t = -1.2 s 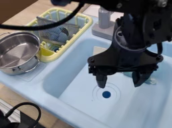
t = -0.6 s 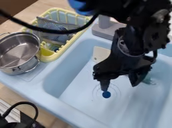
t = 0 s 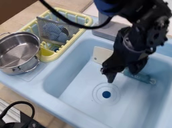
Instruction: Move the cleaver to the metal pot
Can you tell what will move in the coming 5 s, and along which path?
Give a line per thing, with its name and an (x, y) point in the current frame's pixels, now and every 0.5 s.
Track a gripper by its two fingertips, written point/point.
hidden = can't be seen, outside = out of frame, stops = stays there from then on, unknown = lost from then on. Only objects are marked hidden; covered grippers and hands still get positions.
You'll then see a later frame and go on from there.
toy cleaver with teal handle: (122, 66) (122, 66) (120, 66) (114, 65) (111, 75) (109, 87) (106, 94) (105, 94) (105, 94) (105, 94) (104, 97)
black robot gripper: (110, 83)/(134, 75) (111, 79)/(134, 72) (110, 79)/(132, 71) (103, 79)/(125, 68) (94, 80)/(111, 69) (87, 81)/(99, 71) (91, 82)/(97, 75) (109, 90)/(116, 80) (117, 106)/(124, 91) (123, 119)/(130, 101) (131, 111)/(133, 105)

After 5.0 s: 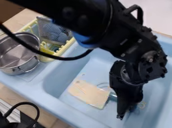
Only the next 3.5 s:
toy cleaver with teal handle: (104, 97) (103, 91) (107, 77) (104, 61) (67, 55) (31, 50) (20, 44) (12, 40)
black robot gripper: (131, 111)/(133, 105) (130, 108)/(133, 102) (137, 97)/(139, 91) (134, 81)/(137, 76) (97, 70)/(101, 65) (60, 61)/(64, 55) (45, 52)/(50, 47) (34, 45)/(38, 40)

